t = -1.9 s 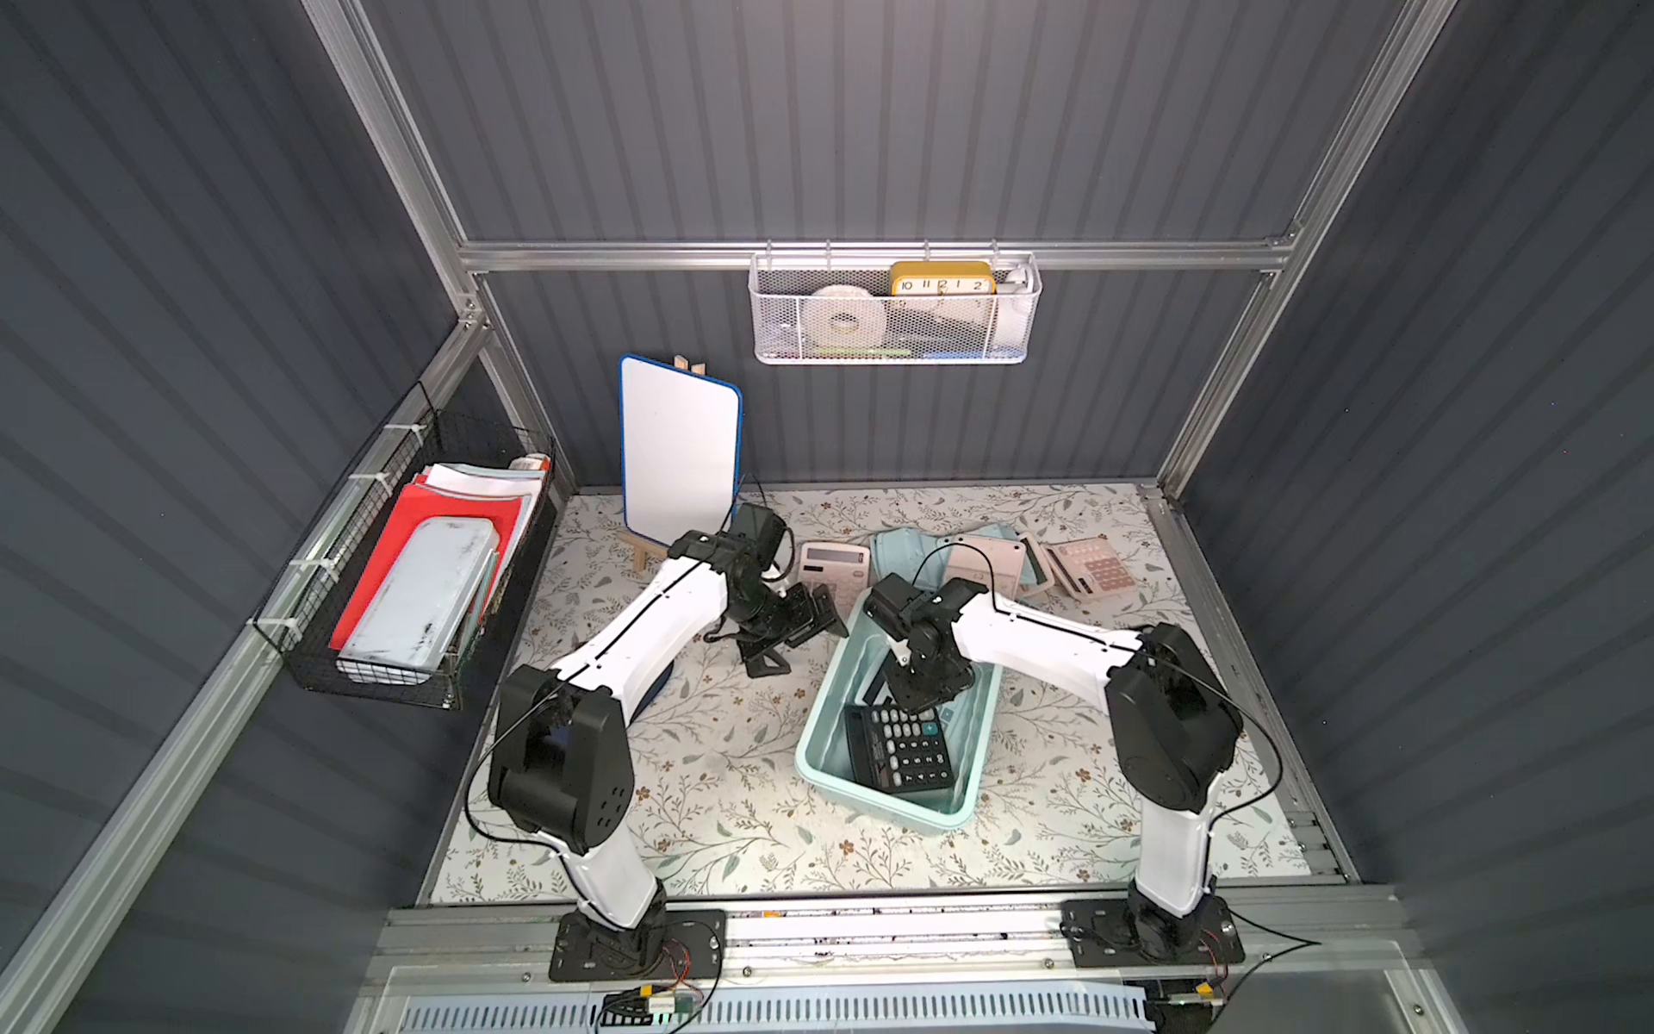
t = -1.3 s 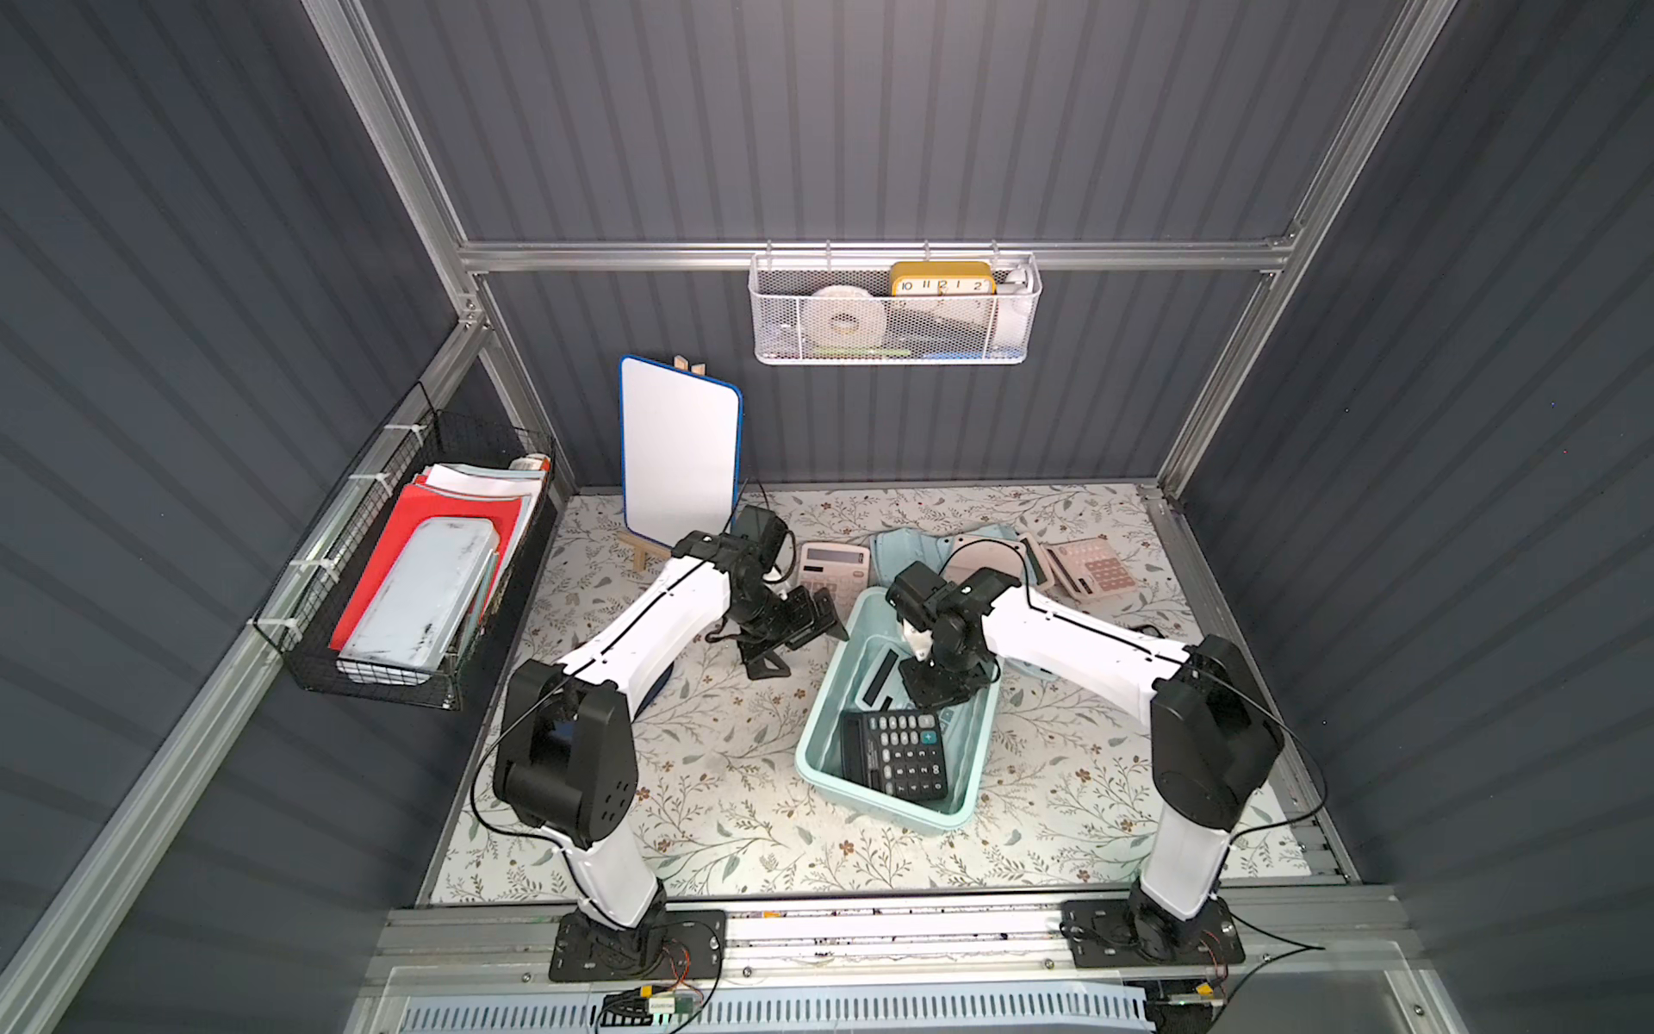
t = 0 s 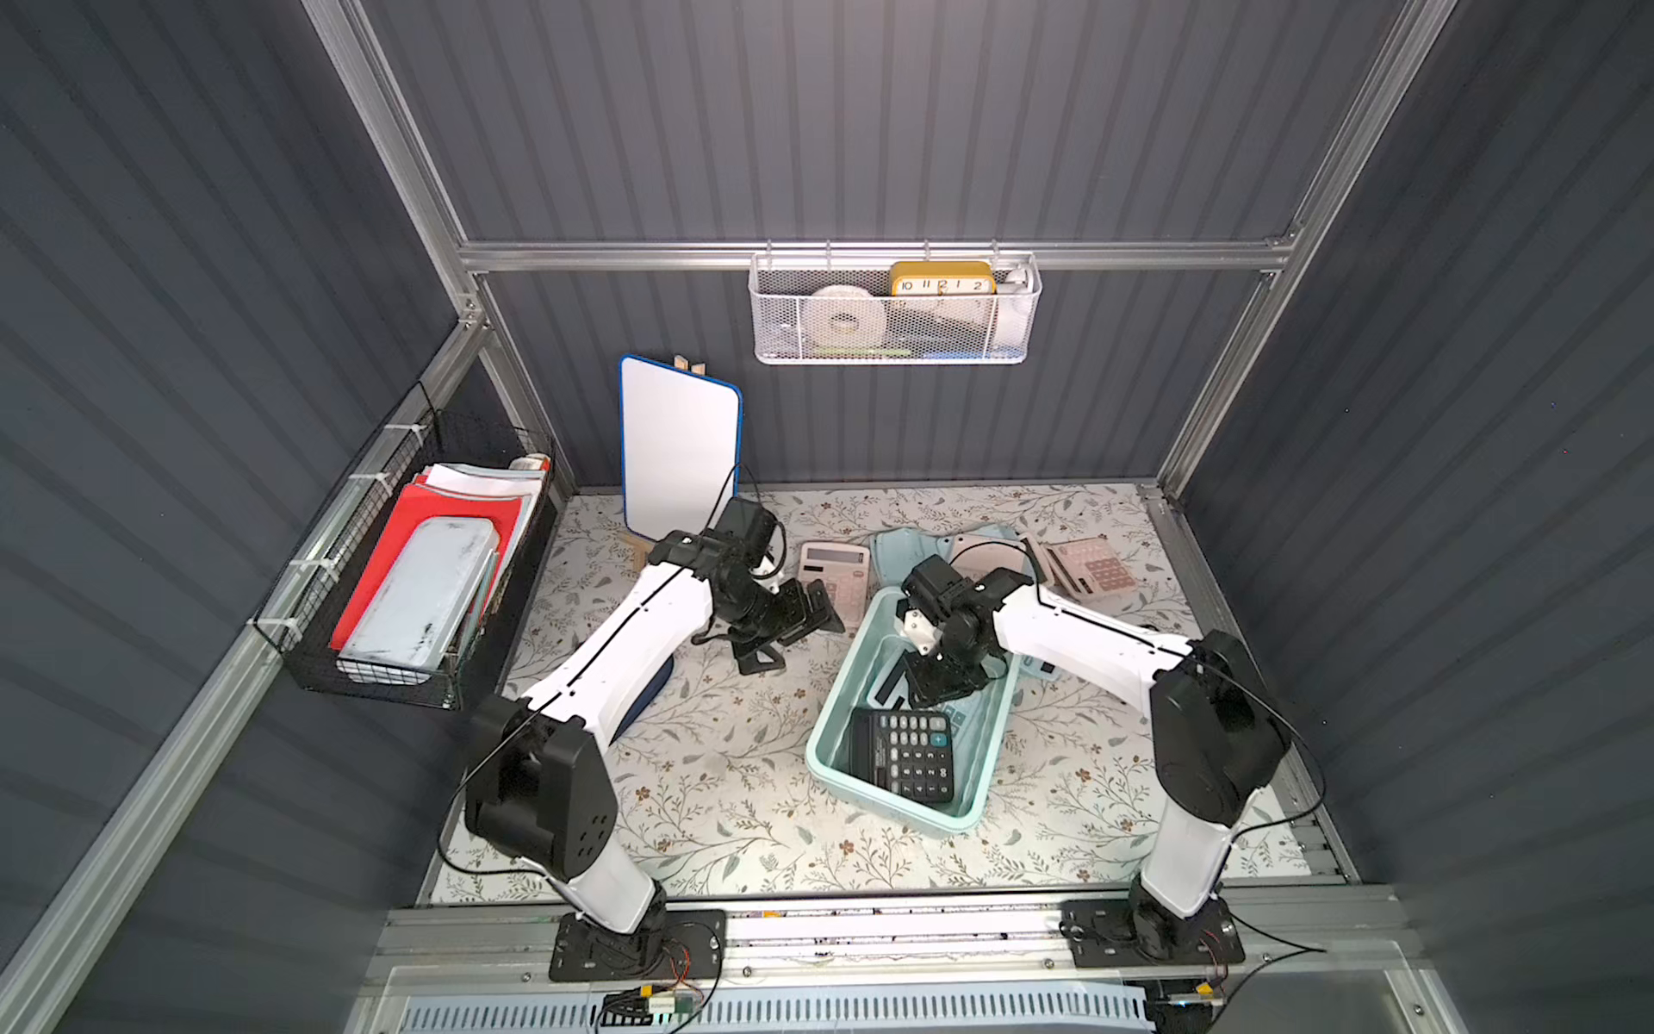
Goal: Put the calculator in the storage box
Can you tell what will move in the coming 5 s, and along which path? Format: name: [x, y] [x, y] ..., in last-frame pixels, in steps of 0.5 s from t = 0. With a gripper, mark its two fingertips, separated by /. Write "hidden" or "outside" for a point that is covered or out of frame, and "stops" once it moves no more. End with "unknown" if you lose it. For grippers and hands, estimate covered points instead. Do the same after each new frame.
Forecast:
mint green storage box: [912, 713] [912, 713] [912, 710] [912, 702] [909, 699] [903, 700] [888, 703] [870, 706] [853, 708] stops
black calculator: [902, 752] [902, 752] [905, 755] [911, 752] [905, 751] [887, 754] [874, 758] [861, 761] [848, 765] stops
light blue calculator: [920, 690] [920, 690] [915, 690] [908, 684] [898, 682] [886, 684] [874, 687] [862, 690] stops
robot's left gripper: [782, 658]/[838, 628] [811, 669]/[871, 652] [830, 665]/[855, 660] [839, 664]/[851, 662] [779, 685]/[822, 673] [775, 688]/[833, 670] [773, 657]/[836, 635] [765, 636]/[824, 613] [762, 649]/[822, 628] [761, 591]/[823, 569] [768, 584]/[829, 563]
robot's right gripper: [907, 698]/[922, 693] [918, 700]/[921, 698] [918, 722]/[920, 720] [912, 745]/[915, 743] [875, 752]/[881, 749] [891, 723]/[902, 718] [943, 620]/[987, 620] [947, 654]/[982, 667] [890, 666]/[921, 676] [959, 568]/[1003, 598] [1009, 554]/[1035, 590]

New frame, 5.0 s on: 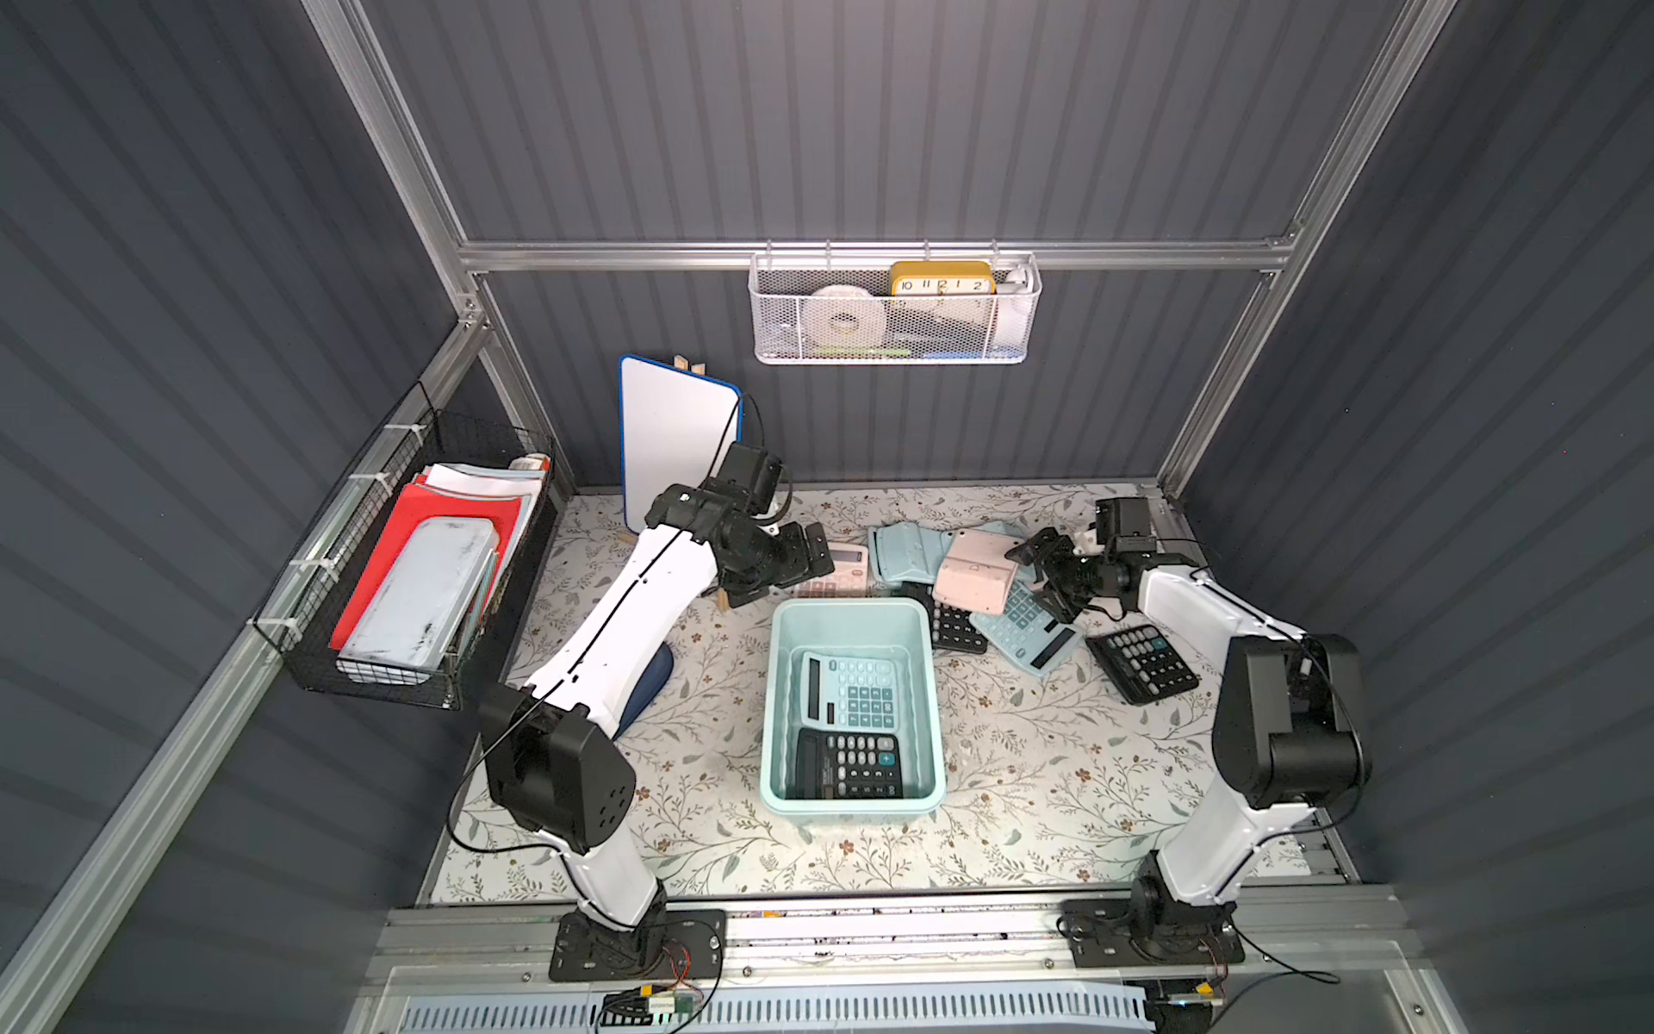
pink calculator: [977, 571] [974, 571] [974, 564] [977, 551] [943, 568] [913, 573] [892, 573] [875, 566] stops
robot's left gripper: [768, 584]/[829, 563] [769, 581]/[830, 560] [766, 588]/[827, 566] [771, 542]/[832, 514] [788, 512]/[837, 467] [822, 544]/[857, 486] [839, 568]/[870, 517] [857, 558]/[867, 541] [860, 554]/[865, 547] [839, 554]/[845, 549] [841, 551]/[846, 547]
robot's right gripper: [1009, 554]/[1035, 590] [989, 559]/[1002, 588] [976, 555]/[980, 566] [985, 539]/[991, 549] [937, 581]/[951, 583] [908, 583]/[925, 575] [889, 587]/[904, 576] [877, 583]/[892, 570] [861, 602]/[913, 562] [918, 585]/[970, 584] [904, 578]/[924, 601]

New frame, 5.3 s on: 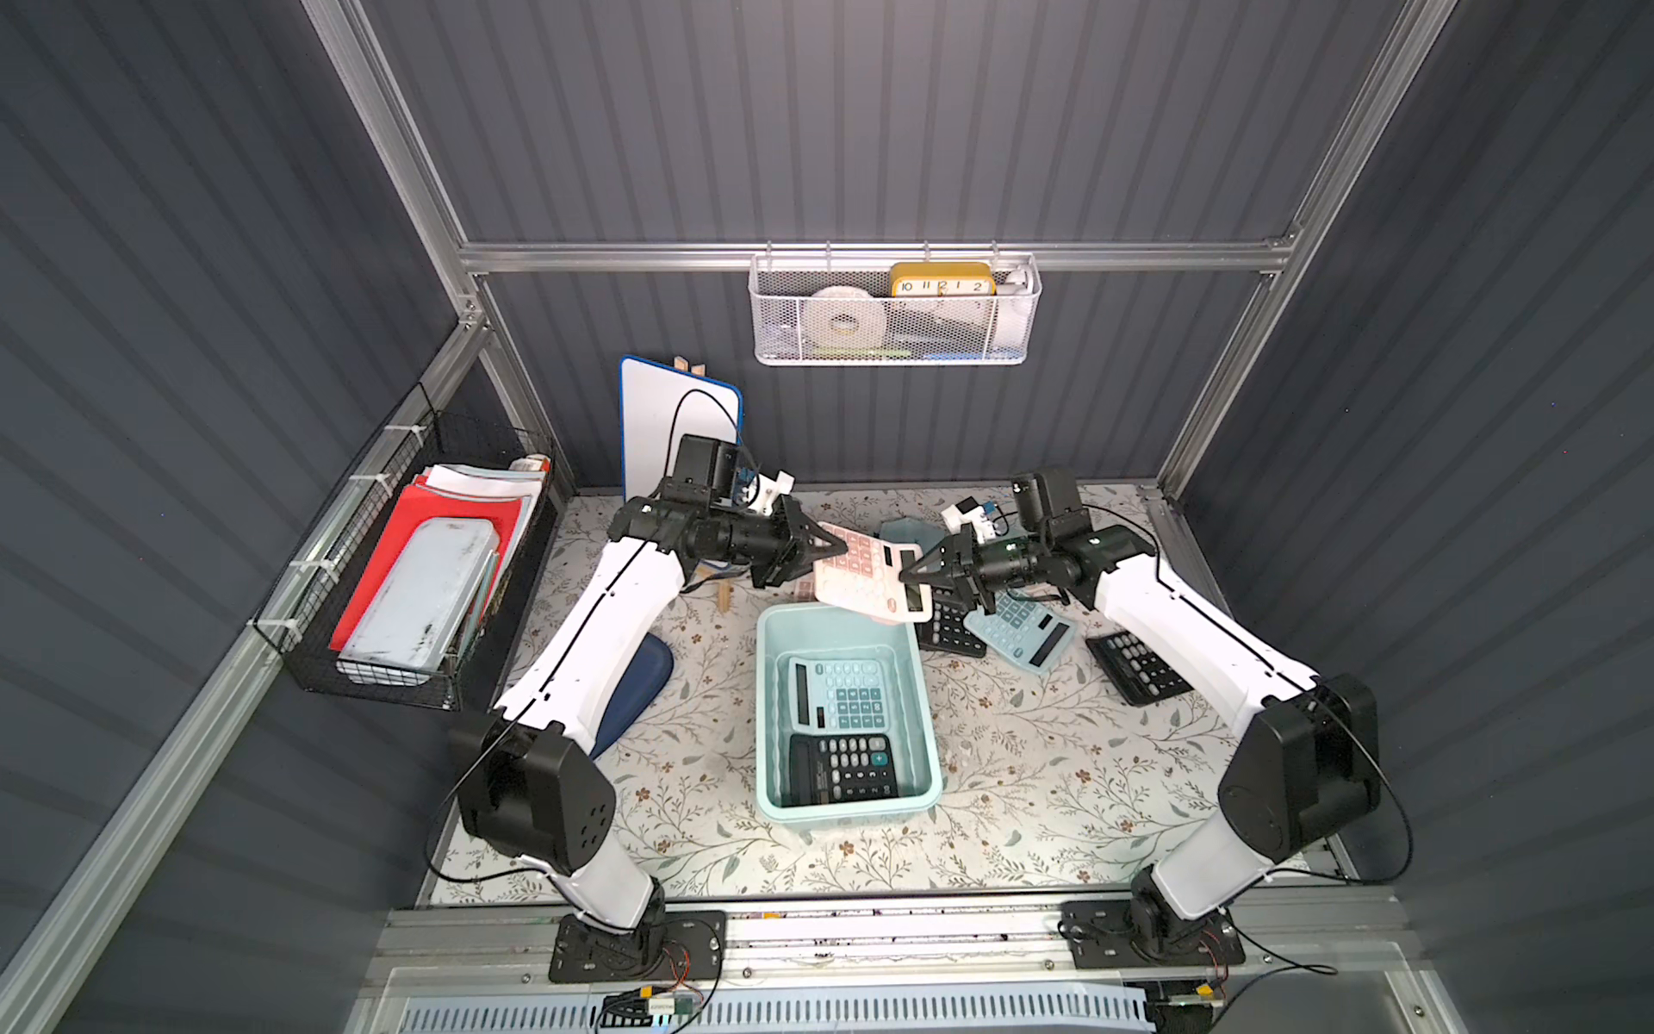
pink calculator: [871, 576] [871, 605] [878, 628] [879, 645] [869, 646] [872, 644] [873, 646] [873, 648] [851, 647] [836, 660] [853, 673]
robot's left gripper: [842, 555]/[847, 551] [802, 576]/[845, 536] [744, 600]/[798, 562] [734, 622]/[790, 586] [732, 622]/[789, 586] [736, 626]/[793, 592] [732, 626]/[790, 592] [707, 631]/[768, 597] [710, 621]/[771, 587] [715, 612]/[775, 578] [719, 606]/[779, 571]
robot's right gripper: [902, 577]/[908, 587] [911, 599]/[913, 602] [934, 624]/[938, 626] [909, 630]/[914, 632] [899, 627]/[903, 628] [902, 626]/[906, 627] [903, 627]/[907, 628] [901, 629]/[906, 630] [881, 625]/[886, 626] [856, 638]/[868, 640] [861, 605]/[894, 611]

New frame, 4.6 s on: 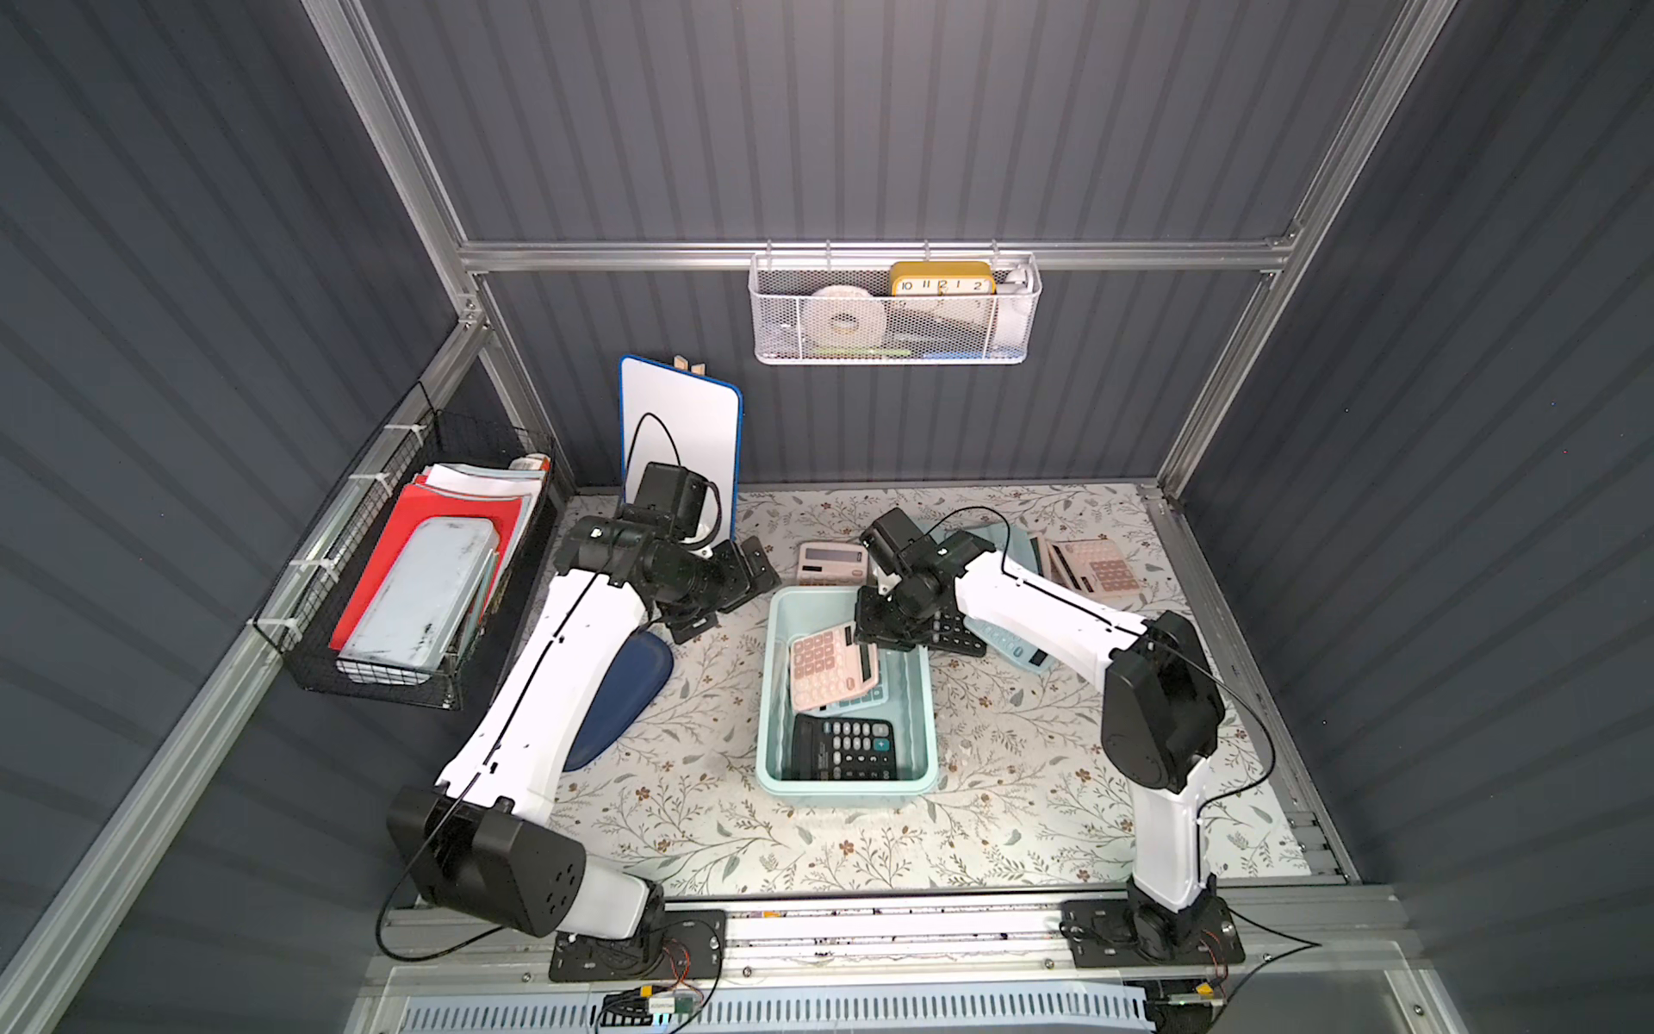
light blue calculator: [1023, 628] [1023, 628] [1023, 628] [1023, 628] [1023, 628] [1023, 628] [1019, 628] [1013, 618] [1006, 605] [998, 592] [920, 626]
robot's left gripper: [715, 612]/[776, 577] [721, 602]/[781, 567] [731, 577]/[789, 543] [737, 564]/[794, 532] [742, 570]/[799, 538] [743, 571]/[800, 540] [743, 571]/[799, 539] [751, 570]/[806, 537] [747, 569]/[803, 537] [734, 573]/[791, 540] [730, 579]/[786, 546]
robot's right gripper: [852, 634]/[870, 636] [868, 588]/[905, 596] [908, 545]/[959, 565] [979, 563]/[1029, 594] [1026, 607]/[1066, 645] [1040, 627]/[1075, 666] [1018, 637]/[1036, 662] [1018, 639]/[1023, 647] [1026, 637]/[1030, 643] [1018, 621]/[1021, 626] [953, 650]/[957, 654]

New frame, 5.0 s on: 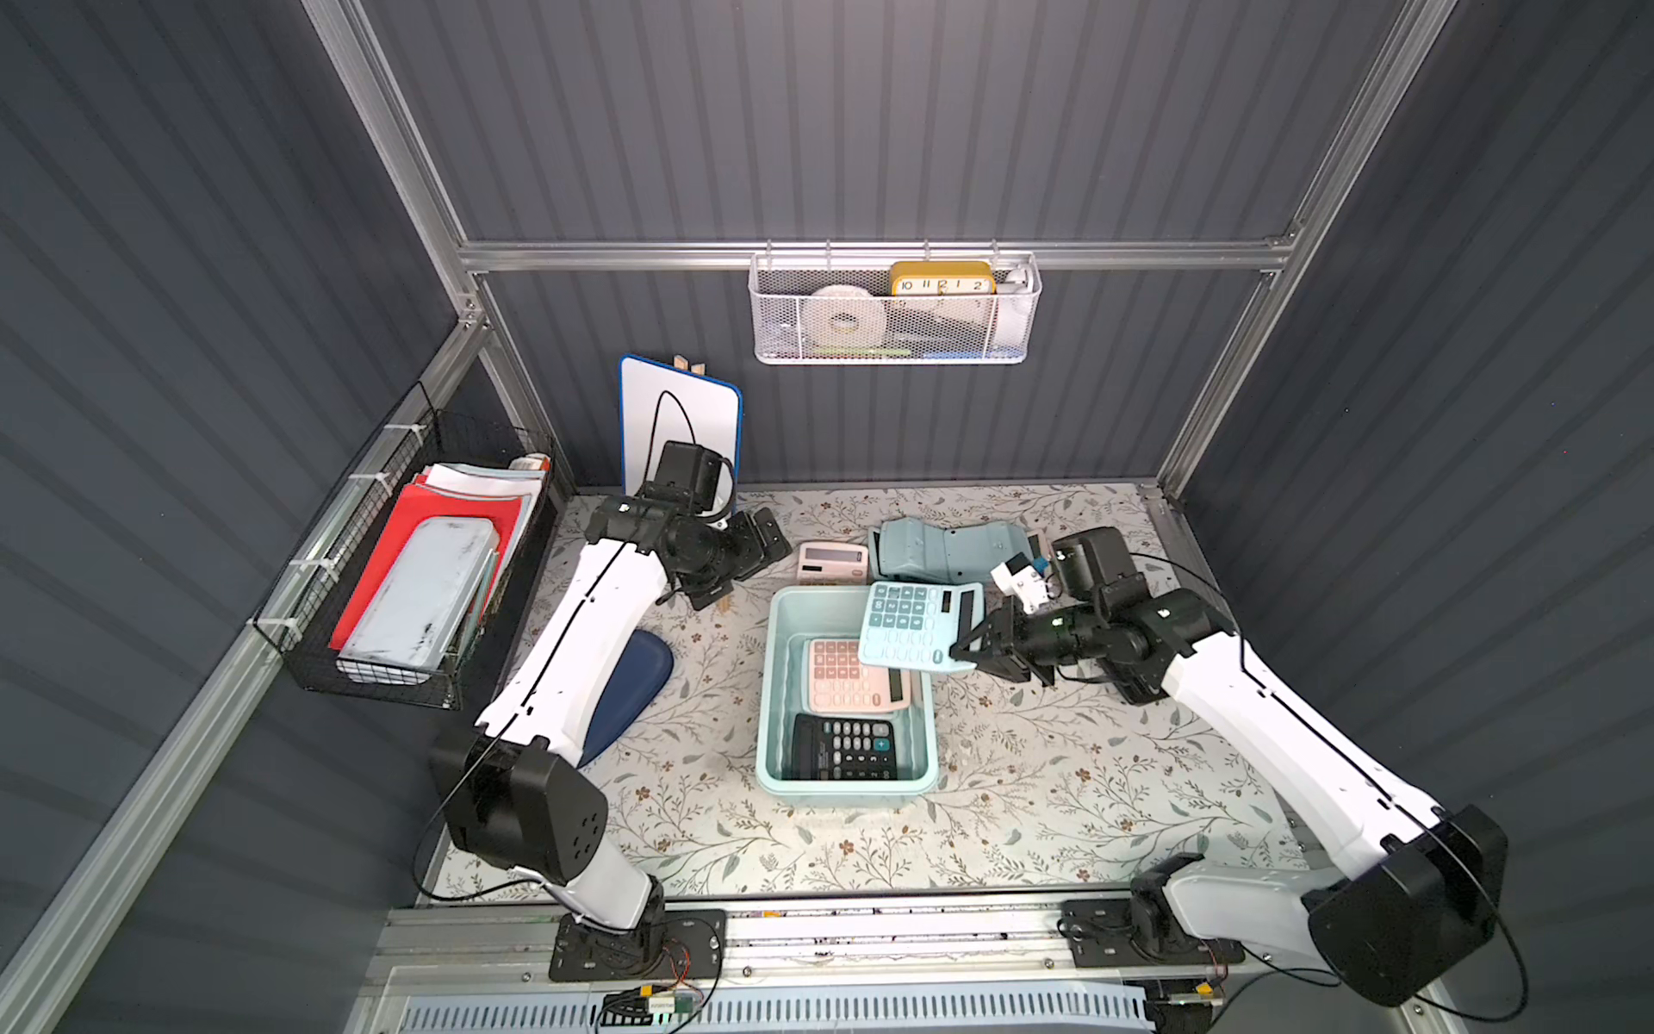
light blue calculator: [920, 626] [876, 693] [867, 723] [860, 746] [859, 750] stops
robot's left gripper: [730, 579]/[786, 546] [728, 581]/[786, 550] [724, 594]/[782, 563] [721, 603]/[780, 572] [720, 609]/[779, 578] [750, 562]/[805, 531] [796, 560]/[846, 532] [855, 580]/[900, 561] [877, 604]/[916, 593] [899, 618]/[920, 612] [910, 612]/[916, 610]
robot's right gripper: [953, 650]/[957, 654] [904, 707]/[911, 708] [861, 751]/[870, 751] [869, 766]/[884, 766] [870, 746]/[897, 744] [888, 667]/[930, 672] [951, 610]/[984, 635] [976, 613]/[1002, 643] [960, 614]/[985, 642] stops

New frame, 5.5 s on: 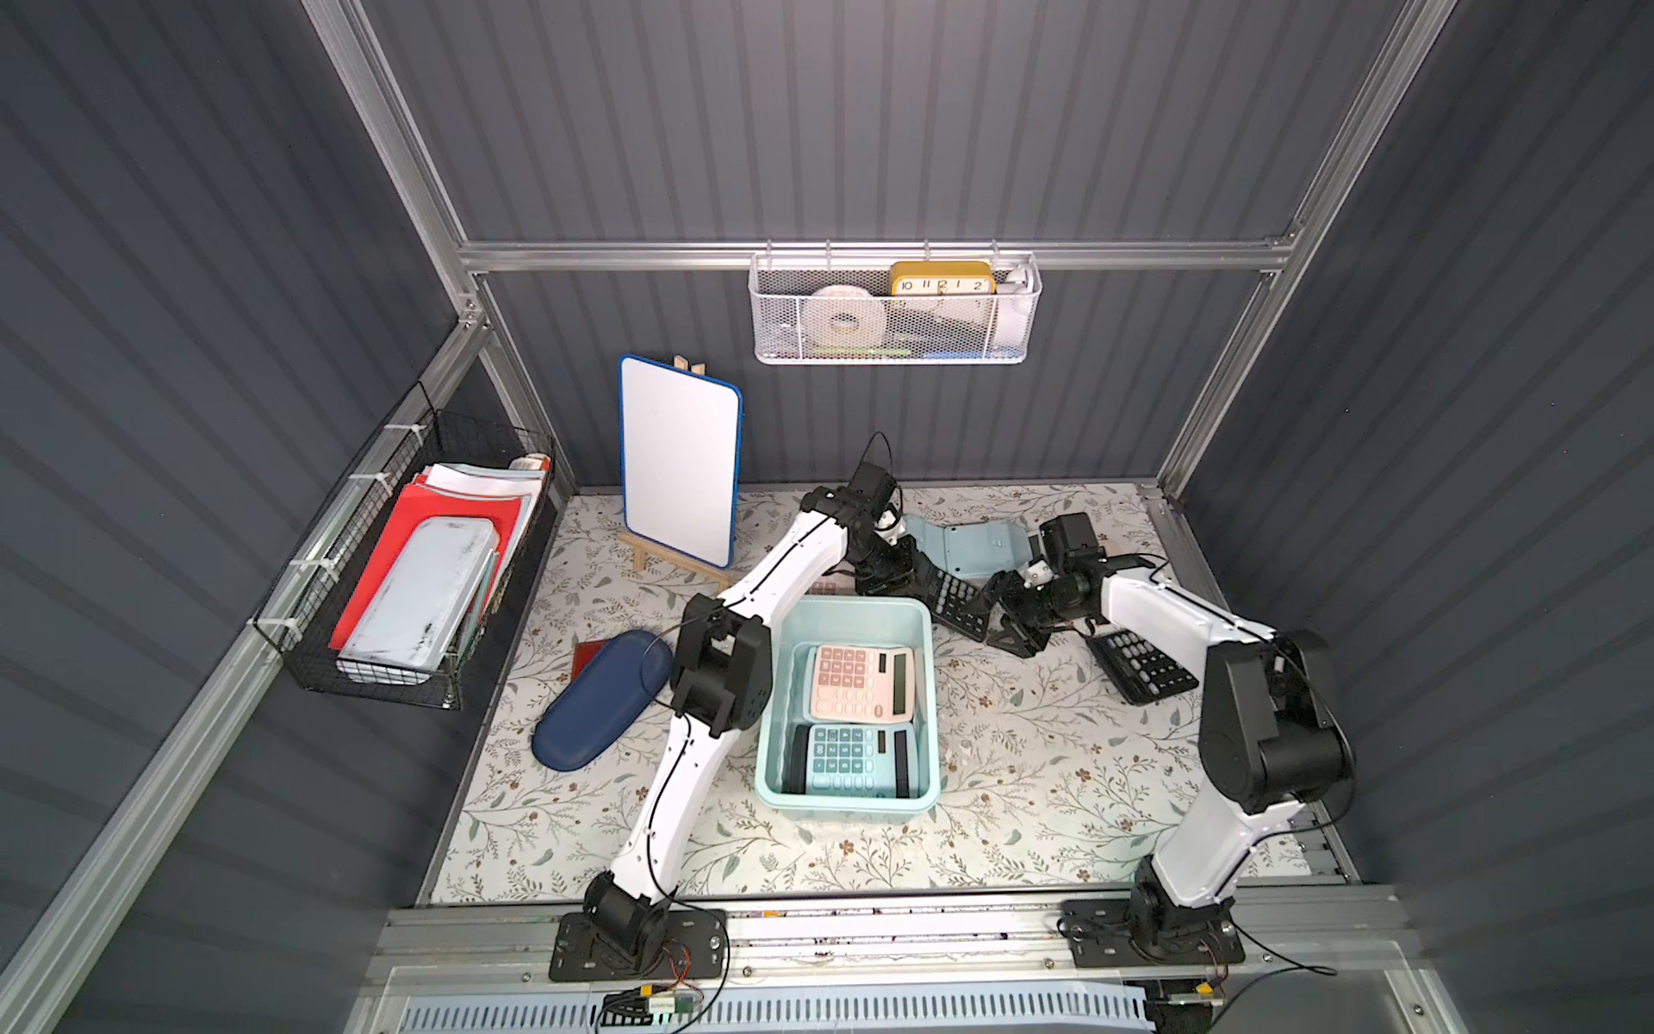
black calculator: [948, 600] [943, 582] [941, 548] [947, 557] [946, 556] [919, 584] [886, 620] [851, 658] [839, 668] [841, 671] [851, 676]
robot's left gripper: [916, 593]/[922, 591] [913, 577]/[918, 575] [907, 548]/[913, 546] [911, 556]/[917, 553] [907, 557]/[912, 555] [864, 556]/[918, 535] [792, 537]/[850, 512] [764, 573]/[821, 546] [747, 603]/[806, 575] stops
robot's right gripper: [962, 608]/[986, 635] [984, 599]/[1011, 630] [987, 575]/[1007, 612] [983, 544]/[987, 574] [984, 553]/[984, 560] [978, 569]/[978, 575] [927, 593]/[929, 598] [874, 622]/[879, 625] [856, 628]/[861, 631] [861, 625]/[879, 637] [868, 625]/[886, 633]

